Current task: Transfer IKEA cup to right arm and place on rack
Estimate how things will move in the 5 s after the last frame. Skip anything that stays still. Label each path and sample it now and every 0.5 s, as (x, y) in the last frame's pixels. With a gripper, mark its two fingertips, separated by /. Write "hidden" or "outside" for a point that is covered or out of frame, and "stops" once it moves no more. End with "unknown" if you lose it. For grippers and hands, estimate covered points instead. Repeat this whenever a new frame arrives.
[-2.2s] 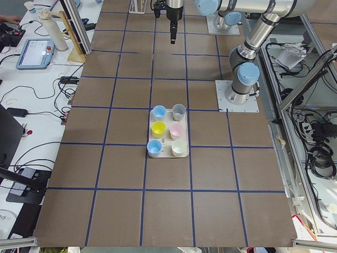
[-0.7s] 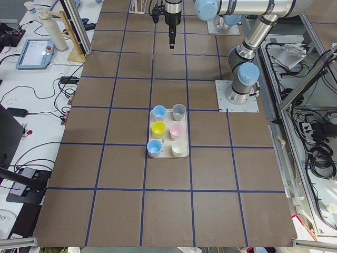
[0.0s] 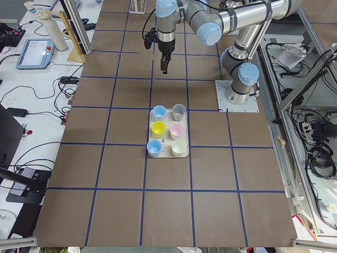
robot's left gripper: (165, 74)/(168, 62) (158, 96)/(165, 83) (152, 107)/(160, 96) (150, 115)/(157, 106) (151, 119)/(158, 110) (151, 121)/(157, 112) (152, 120)/(157, 113) (154, 116)/(154, 116) (147, 104)/(147, 104) (146, 69)/(146, 69) (152, 35)/(152, 35)

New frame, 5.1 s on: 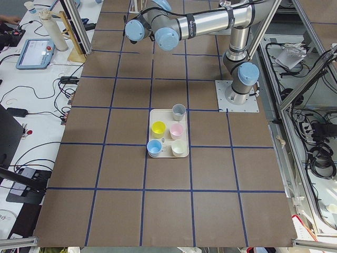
robot's left gripper: (154, 28)/(153, 28) (155, 10)/(154, 10) (152, 4)/(152, 4) (154, 4)/(153, 3) outside outside outside outside outside outside outside

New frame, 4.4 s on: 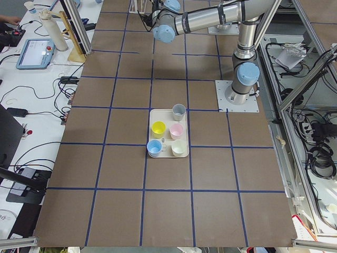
robot's left gripper: outside outside (158, 4)/outside (161, 16)/(151, 3) (164, 42)/(158, 28) (164, 52)/(162, 40) (168, 49)/(166, 38) (174, 49)/(173, 38) (174, 49)/(173, 38) (172, 50)/(171, 40) (172, 50)/(171, 40)

